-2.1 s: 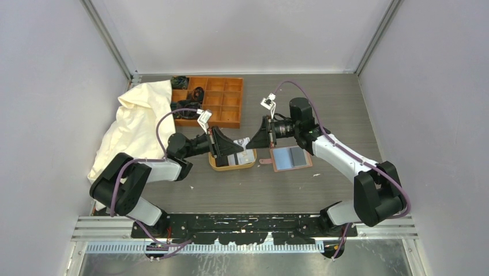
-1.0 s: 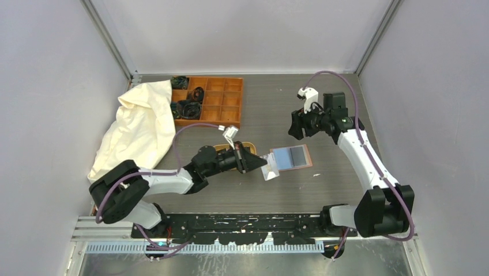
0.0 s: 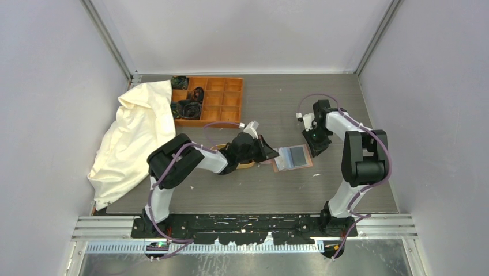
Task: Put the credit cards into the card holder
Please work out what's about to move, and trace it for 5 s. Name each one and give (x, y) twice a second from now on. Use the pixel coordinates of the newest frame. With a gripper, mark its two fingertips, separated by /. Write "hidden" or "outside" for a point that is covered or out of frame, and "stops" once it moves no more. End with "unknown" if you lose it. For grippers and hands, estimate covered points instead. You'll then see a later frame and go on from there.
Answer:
robot's left gripper: (278, 154)/(278, 154) (281, 152)/(282, 151) (282, 152)/(282, 152) (281, 152)/(282, 152) (281, 151)/(282, 151) (280, 149)/(281, 149) (282, 149)/(283, 148) (283, 151)/(283, 150) (283, 151)/(283, 151) (283, 145)/(284, 145) (282, 151)/(283, 151)

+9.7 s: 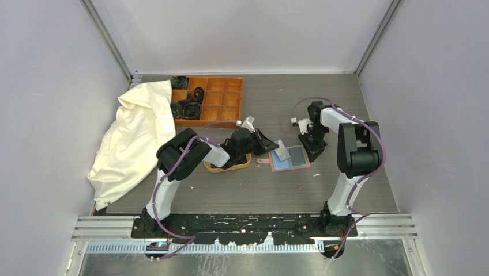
silver credit card: (281, 150) (282, 150) (283, 151) (282, 152) (282, 152) (283, 151) (283, 150) (283, 152) (284, 152) (286, 155) (288, 158)
robot's left gripper: (277, 146)/(278, 145) (278, 146)/(279, 146) (279, 146)/(280, 146) (279, 147)/(279, 147) (279, 147)/(279, 147) (279, 146)/(279, 146) (279, 146)/(280, 146) (279, 147)/(280, 146) (280, 148)/(280, 147) (283, 151)/(283, 150) (284, 154)/(284, 153)

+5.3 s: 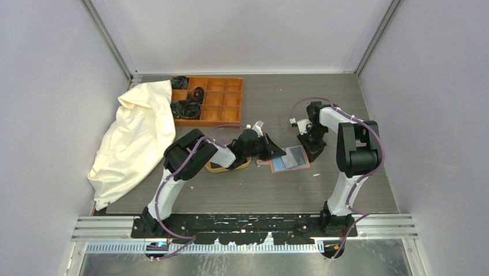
silver credit card: (290, 159) (291, 159) (293, 159) hidden hidden hidden hidden (297, 157) (298, 154) (294, 155) (281, 161)
brown leather card holder: (289, 159) (289, 160) (289, 160) (290, 160) (290, 160) (291, 160) (291, 162) (292, 161) (293, 160) (288, 160) (274, 163)
robot's left gripper: (285, 154)/(286, 154) (287, 155)/(288, 155) (290, 155)/(291, 154) (290, 156)/(291, 155) (290, 156)/(292, 155) (290, 156)/(292, 155) (290, 156)/(292, 154) (281, 150)/(284, 149) (247, 145)/(260, 152) (244, 176)/(254, 181) (242, 184)/(255, 186)
robot's right gripper: (310, 161)/(311, 161) (310, 161)/(311, 161) (308, 154)/(313, 151) (290, 170)/(290, 168) (281, 163)/(281, 163) (291, 162)/(291, 162) (299, 161)/(299, 160) (295, 154)/(300, 148) (302, 155)/(312, 152) (301, 159)/(308, 157) (288, 169)/(293, 167)

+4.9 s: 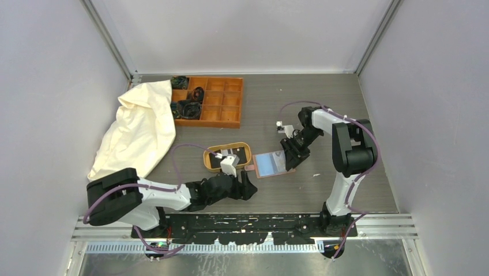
brown leather card holder: (274, 163) (274, 163) (274, 163) (277, 161) (281, 160) (284, 159) (286, 160) (288, 160) (288, 160) (289, 160) (286, 153)
robot's left gripper: (243, 185)/(256, 188) (235, 174)/(249, 175) (243, 168)/(253, 168) (251, 163)/(251, 163) (285, 151)/(286, 151) (294, 161)/(295, 161) (296, 163)/(298, 163) (282, 161)/(292, 165) (270, 160)/(281, 162) (280, 163)/(287, 164) (284, 161)/(285, 161)
robot's right gripper: (288, 169)/(293, 167) (292, 156)/(297, 153) (291, 161)/(295, 158) (290, 164)/(294, 162) (296, 158)/(300, 156) (301, 146)/(305, 146) (286, 152)/(288, 152) (290, 155)/(292, 155) (292, 156)/(294, 156) (294, 157)/(296, 157) (299, 151)/(301, 151)

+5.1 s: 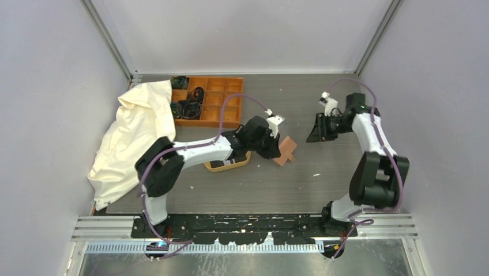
brown leather card holder: (284, 151) (285, 156) (281, 168) stops
robot's left gripper: (278, 154)/(280, 155) (280, 153)/(281, 155) (277, 165)/(276, 171) (267, 168)/(271, 188) (249, 180)/(257, 192) (255, 182)/(260, 191) (261, 186)/(263, 190) (276, 175)/(276, 175) (273, 172)/(274, 172) stops
robot's right gripper: (306, 141)/(309, 141) (312, 137)/(316, 137) (311, 138)/(316, 138) (302, 145)/(314, 137) (284, 143)/(287, 137) (283, 150)/(288, 149) (278, 152)/(283, 151) stops

